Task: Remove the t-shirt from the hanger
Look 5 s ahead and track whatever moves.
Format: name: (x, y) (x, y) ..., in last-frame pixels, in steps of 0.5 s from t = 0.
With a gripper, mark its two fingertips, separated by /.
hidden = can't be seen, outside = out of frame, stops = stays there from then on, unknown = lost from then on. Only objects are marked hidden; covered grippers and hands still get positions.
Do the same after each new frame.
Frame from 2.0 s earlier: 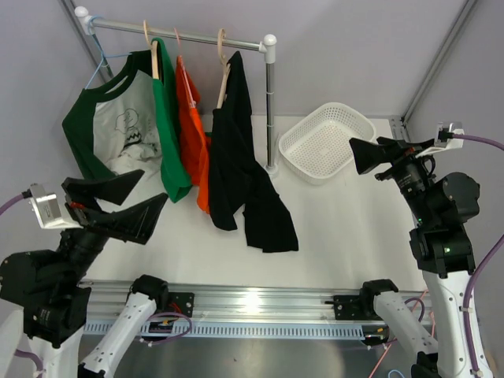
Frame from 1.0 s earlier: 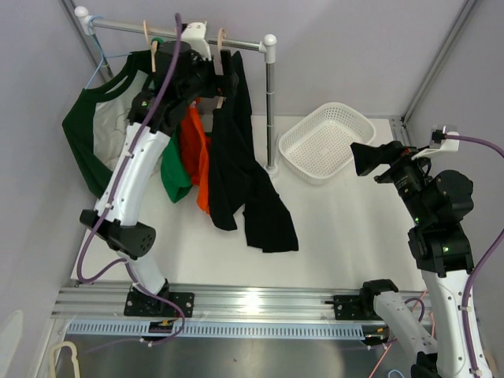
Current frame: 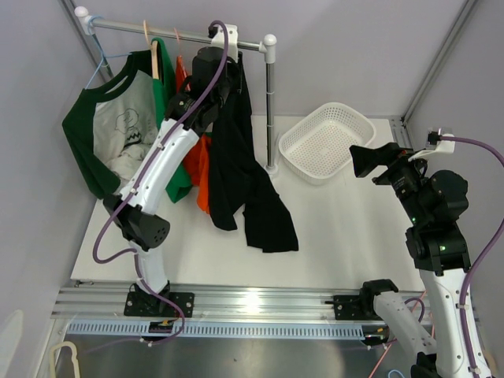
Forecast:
black t-shirt: (246, 172) (244, 164) (236, 156) (239, 178) (240, 193) (238, 198) (251, 215) (266, 203) (299, 173) (333, 117) (343, 104)
beige plastic hanger: (224, 85) hidden hidden hidden hidden hidden (210, 162) (172, 222) (188, 224) (193, 205) (199, 183)
orange t-shirt: (194, 138) (194, 138) (191, 140) (191, 140) (195, 143) (195, 142) (198, 144) (199, 144) (200, 146) stops
robot's left gripper: (224, 72)/(237, 74) (228, 67)/(228, 67) (208, 56)/(208, 56) (202, 83)/(202, 83) (205, 102)/(205, 102) (209, 102)/(209, 102) (216, 121)/(216, 121) (166, 194)/(166, 194) (199, 198)/(199, 198) (194, 176)/(194, 176) (203, 159)/(203, 159)
robot's right gripper: (352, 145)/(380, 148) (352, 145)/(379, 148) (330, 153)/(355, 152) (257, 202)/(273, 178) (214, 222)/(226, 194) (215, 240)/(215, 240) (234, 245)/(234, 245) (279, 190)/(279, 190) (324, 78)/(324, 78) outside outside

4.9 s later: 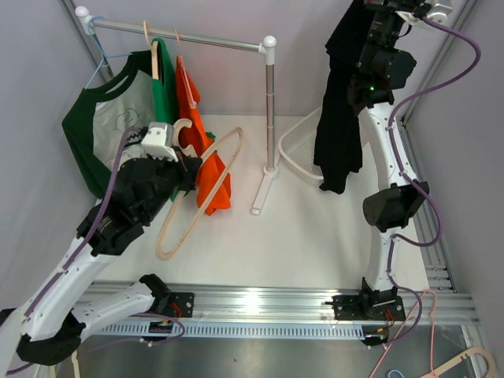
black t-shirt: (345, 98) (329, 140) (331, 147) stops
beige plastic hanger: (198, 186) (205, 162) (209, 126) (223, 102) (243, 91) (255, 99) (254, 102) (258, 102) (263, 102) stops
robot's left gripper: (200, 159)/(200, 159) (205, 135)/(205, 135) (208, 96)/(208, 96) (223, 71)/(223, 71) (255, 64)/(255, 64) (265, 78)/(265, 78) (247, 80)/(271, 89) (179, 63)/(211, 61) (190, 73)/(210, 71) (187, 74)/(208, 71) (183, 69)/(201, 65)
robot's right gripper: outside (343, 89)/(343, 89) (339, 114)/(367, 123) (350, 114)/(379, 124) (348, 119)/(378, 128) (348, 121)/(378, 131) (343, 123)/(372, 132) (335, 127)/(364, 134) (337, 129)/(367, 136) (340, 130)/(371, 137) (340, 131)/(371, 138)

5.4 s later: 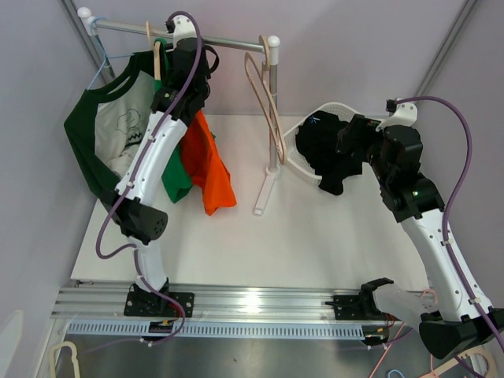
orange t-shirt: (204, 147) (203, 147) (203, 134) (203, 151) (203, 172) (204, 176) (206, 185) (204, 192) (202, 194) (209, 206) (217, 217)
pink wire hanger: hidden (197, 91) (193, 82) (192, 109) (192, 138) (192, 144) (195, 152) (190, 161) (186, 164) (197, 168) (168, 201)
robot's left gripper: (180, 66)/(195, 62) (189, 68)/(189, 68) (184, 49)/(184, 49) (185, 76)/(185, 76) (183, 102)/(183, 102) (182, 111)/(182, 111) (189, 113)/(189, 113) (177, 127)/(177, 127) (199, 139)/(199, 139) (201, 123)/(201, 123) (176, 158)/(176, 158)
robot's right gripper: (341, 132)/(372, 138) (341, 132)/(372, 138) (341, 134)/(372, 140) (317, 149)/(347, 146) (223, 235)/(242, 207) (185, 240)/(204, 211) (193, 264)/(193, 264) (206, 261)/(206, 261) (175, 275)/(175, 275) (192, 279)/(192, 279) (230, 235)/(230, 235)

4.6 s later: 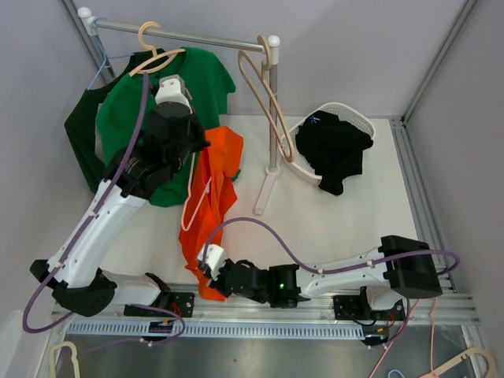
orange t-shirt: (210, 209) (219, 220) (275, 208) (344, 173) (343, 97) (318, 117) (315, 141) (314, 146) stops
pink wire hanger: (200, 169) (156, 212) (160, 194) (182, 143) (189, 123) (198, 110) (199, 108) (202, 109) (202, 107) (208, 99) (222, 101)
robot's left gripper: (201, 128)/(201, 128) (164, 169)/(164, 169) (166, 155)/(166, 155) (191, 104)/(191, 104) (193, 85)/(193, 85) (203, 74)/(203, 74) (205, 73)/(205, 73) (210, 74)/(210, 74) (211, 72)/(211, 72) (222, 65)/(222, 65) (228, 69)/(228, 69)
robot's right gripper: (205, 273)/(205, 273) (239, 231)/(239, 231) (327, 191)/(327, 191) (358, 73)/(358, 73) outside (338, 41)/(338, 41) (332, 107)/(332, 107) (321, 167)/(323, 167) (321, 123)/(344, 127) (334, 125)/(359, 130) (338, 129)/(364, 134)

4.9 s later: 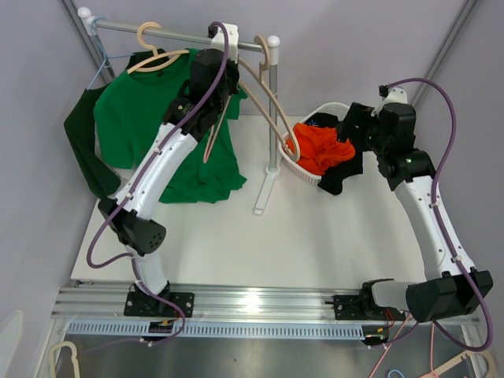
beige plastic hanger: (266, 101) (258, 103) (250, 104) (262, 96) (265, 101) (263, 100) (260, 102) (255, 103) (254, 101) (254, 99) (254, 95)
pink wire hanger: (221, 101) (223, 102) (221, 101) (236, 98) (259, 102) (255, 102) (253, 103) (251, 104) (252, 103) (254, 100) (254, 97)
robot's left gripper: (229, 70)/(229, 70) (232, 78)/(232, 78) (225, 68)/(225, 68) (246, 72)/(246, 72) (248, 82)/(264, 88) (218, 75)/(249, 89) (152, 68)/(183, 77) (135, 60)/(161, 65) (131, 47)/(156, 48) (158, 50)/(158, 50) (165, 51)/(165, 51)
robot's right gripper: (338, 127)/(364, 133) (336, 134)/(361, 139) (335, 135)/(359, 140) (335, 136)/(360, 142) (335, 138)/(360, 144) (329, 142)/(353, 147) (321, 144)/(346, 148) (317, 138)/(342, 142) (317, 136)/(343, 140) (318, 136)/(343, 139) (322, 135)/(348, 139)

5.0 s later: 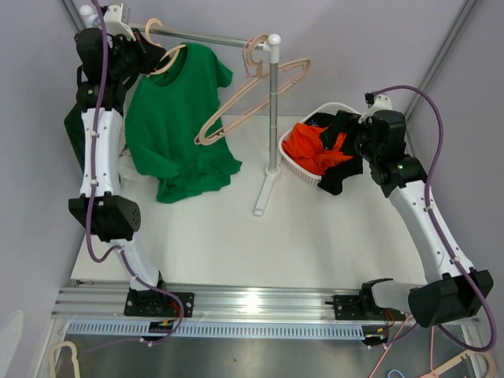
green t-shirt: (180, 125) (185, 125) (190, 129) (189, 118) (185, 140) (182, 165) (184, 178) (188, 199) (195, 223) (186, 206) (208, 223)
cream plastic hanger: (167, 72) (170, 74) (173, 76) (168, 62) (156, 84) (148, 110) (153, 125) (160, 143) (167, 164) (152, 176) (152, 225)
robot's left gripper: (164, 51)/(164, 51) (170, 54)/(170, 54) (168, 56)/(168, 56) (160, 37)/(160, 37) (161, 56)/(161, 56) (137, 87)/(137, 87) (146, 101)/(146, 101) (151, 109)/(151, 109) (161, 108)/(161, 108) (150, 129)/(150, 129) (147, 181)/(147, 181)
robot's right gripper: (321, 135)/(347, 139) (323, 138)/(349, 141) (324, 138)/(350, 141) (325, 142)/(351, 146) (306, 151)/(332, 149) (229, 206)/(244, 179) (173, 240)/(180, 215) (178, 254)/(178, 254) (190, 288)/(190, 288) (194, 243)/(194, 243) (220, 212)/(220, 212)

